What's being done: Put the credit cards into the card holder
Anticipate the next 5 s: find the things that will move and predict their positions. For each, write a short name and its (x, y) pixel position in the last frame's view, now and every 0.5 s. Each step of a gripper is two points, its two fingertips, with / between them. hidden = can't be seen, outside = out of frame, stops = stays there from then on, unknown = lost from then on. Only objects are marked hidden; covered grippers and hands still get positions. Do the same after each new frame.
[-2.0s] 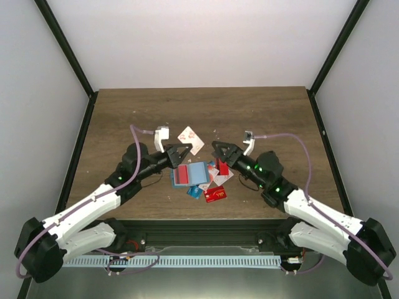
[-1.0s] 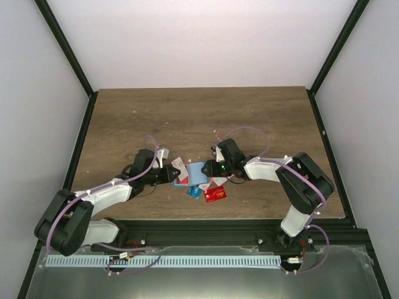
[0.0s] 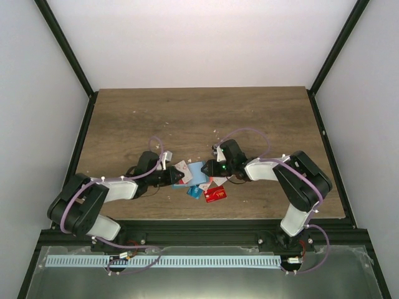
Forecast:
white floral card: (183, 172) (186, 175) (188, 176) (190, 177) (190, 177) (189, 179) (186, 181) (187, 182) (190, 182) (187, 182) (176, 183)
blue card holder: (190, 174) (190, 175) (190, 176) (190, 177) (190, 178) (189, 180) (188, 182) (188, 183) (189, 183) (186, 183) (174, 183)
robot's left gripper: (184, 175)/(184, 175) (185, 178)/(185, 178) (187, 180)/(188, 180) (188, 180)/(189, 180) (190, 179)/(190, 179) (187, 182)/(187, 182) (184, 185)/(184, 185) (185, 186)/(186, 186) (188, 185)/(189, 184) (186, 185)/(192, 181) (173, 185)/(189, 179)

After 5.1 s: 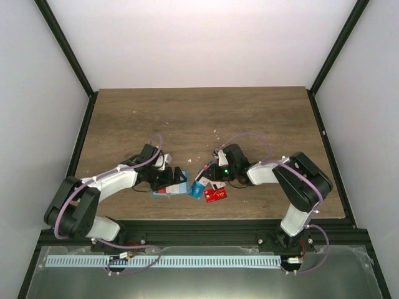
white floral card: (173, 184) (164, 187) (171, 182) (173, 179) (173, 179) (174, 179) stops
blue card holder: (170, 184) (162, 187) (167, 182) (169, 179) stops
robot's left gripper: (169, 186)/(186, 180) (160, 189)/(180, 184) (172, 180)/(192, 177) (161, 175)/(183, 175) (162, 180)/(174, 180) (166, 180)/(175, 179) (169, 181)/(176, 181) (171, 181)/(178, 180) (167, 177)/(171, 177) (169, 179)/(170, 179) (171, 180)/(171, 180)
robot's right gripper: (203, 175)/(206, 175) (198, 181)/(201, 181) (204, 181)/(208, 181) (204, 178)/(208, 178) (197, 179)/(200, 179) (190, 178)/(192, 178) (187, 182)/(188, 182) (187, 181)/(188, 181) (186, 176)/(188, 177) (183, 179)/(187, 179) (182, 178)/(185, 179)

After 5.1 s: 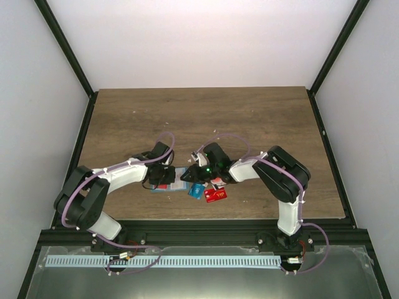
white floral card: (176, 179) (176, 179) (177, 179) (178, 178) (173, 178) (165, 180) (165, 180) (165, 180) hidden (165, 178) hidden
robot's left gripper: (171, 180)/(171, 180) (171, 180)/(172, 180) (173, 179)/(173, 179) (178, 178)/(178, 178) (163, 174)/(165, 174) (152, 167)/(156, 166) (175, 170)/(180, 170) (203, 187)/(207, 188) (210, 190)/(214, 192) (212, 201)/(215, 202) (204, 189)/(209, 191)
robot's right gripper: (181, 178)/(185, 179) (180, 178)/(184, 180) (178, 178)/(182, 180) (179, 178)/(184, 179) (169, 174)/(173, 175) (158, 171)/(163, 171) (202, 169)/(212, 170) (219, 191)/(231, 192) (215, 191)/(224, 193) (215, 201)/(224, 203) (218, 191)/(227, 193)

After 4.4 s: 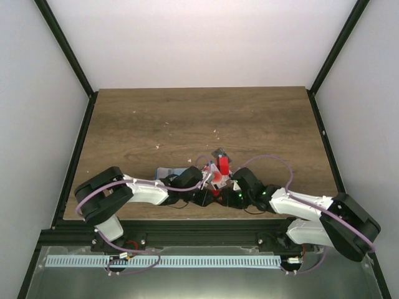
red VIP card: (214, 196) (214, 195) (214, 194) (210, 207) (208, 218) (208, 217) (208, 217) (207, 216) (204, 200) (199, 171) (191, 157)
robot's left gripper: (211, 199)/(215, 201) (205, 197)/(211, 198) (202, 186)/(207, 187) (205, 196)/(210, 197) (203, 206)/(208, 207) (199, 205)/(204, 206) (197, 215)/(201, 217) (201, 216)/(204, 218) (193, 188)/(199, 189) (177, 161)/(182, 161) (182, 158)/(185, 160)
robot's right gripper: (215, 200)/(224, 201) (219, 195)/(228, 197) (214, 186)/(223, 187) (207, 202)/(215, 202) (212, 211)/(220, 211) (217, 222)/(226, 223) (213, 223)/(220, 225) (213, 223)/(216, 224) (210, 212)/(210, 212) (203, 176)/(203, 176) (197, 166)/(197, 166)

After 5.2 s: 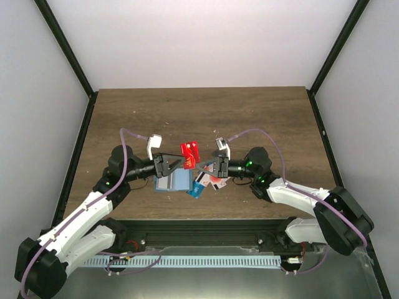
red VIP card: (190, 155) (178, 159) (166, 163) (165, 168) (166, 174) (167, 176) (169, 177) (172, 178) (175, 179) (178, 180) (178, 180)
robot's left gripper: (183, 158)/(185, 159) (186, 158)/(186, 158) (166, 158)/(166, 158) (160, 173)/(160, 172) (164, 176)/(164, 176) (165, 177)/(166, 177) (168, 177)/(168, 177) (169, 181)/(169, 181) (173, 181)/(173, 181) (175, 180)/(176, 180) (175, 181)/(177, 180)
robot's right gripper: (196, 165)/(196, 165) (195, 166)/(195, 166) (191, 164)/(194, 165) (189, 178)/(193, 180) stops

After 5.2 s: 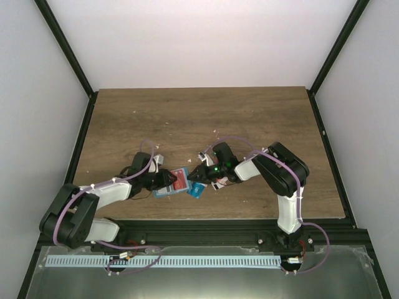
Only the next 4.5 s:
white floral card: (163, 184) (162, 184) (163, 184) (163, 182) (167, 179) (175, 176) (188, 177) (193, 176) stops
blue card holder: (171, 183) (171, 183) (171, 183) (172, 181) (177, 179) (183, 176) (188, 176) (191, 176) stops
red VIP card: (178, 180) (178, 180) (178, 181) (178, 180) (179, 178) (186, 177) hidden hidden hidden hidden
robot's left gripper: (172, 180)/(177, 178) (154, 178)/(171, 172) (145, 187)/(158, 181) (151, 182)/(157, 179) (159, 178)/(161, 177) (168, 169)/(168, 169) (176, 167)/(177, 167) (180, 165)/(180, 165) (183, 166)/(183, 166) (185, 164)/(186, 164)
robot's right gripper: (188, 178)/(191, 179) (188, 178)/(191, 179) (181, 172)/(185, 172) (179, 175)/(183, 174) (180, 174)/(184, 173) (185, 171)/(191, 170) (180, 169)/(186, 168) (179, 174)/(183, 173) (191, 180)/(196, 180) (190, 176)/(192, 178)

